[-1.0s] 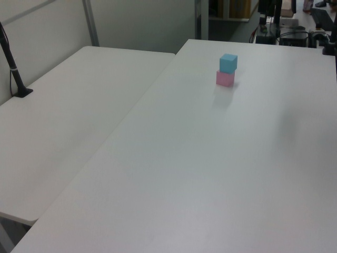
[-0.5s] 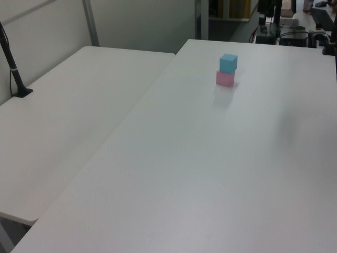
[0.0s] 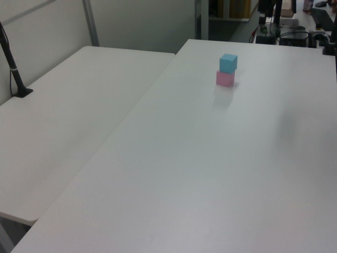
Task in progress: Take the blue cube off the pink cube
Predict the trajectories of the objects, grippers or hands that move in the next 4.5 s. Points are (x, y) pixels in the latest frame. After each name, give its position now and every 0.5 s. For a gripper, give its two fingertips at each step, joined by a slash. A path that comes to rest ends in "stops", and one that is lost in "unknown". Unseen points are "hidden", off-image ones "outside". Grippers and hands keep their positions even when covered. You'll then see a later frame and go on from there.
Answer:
blue cube: (229, 64) (229, 64) (229, 64) (229, 64) (227, 64) (233, 63) (243, 80) (252, 102) (256, 108) (252, 108)
gripper: (269, 17)/(262, 24) (266, 12)/(258, 19) (241, 42)/(231, 50) (234, 53)/(225, 61) (229, 60)/(222, 67) (230, 56)/(225, 61) (243, 79)/(240, 83) (251, 101)/(249, 107) (254, 107)/(254, 114) (251, 105)/(248, 113)

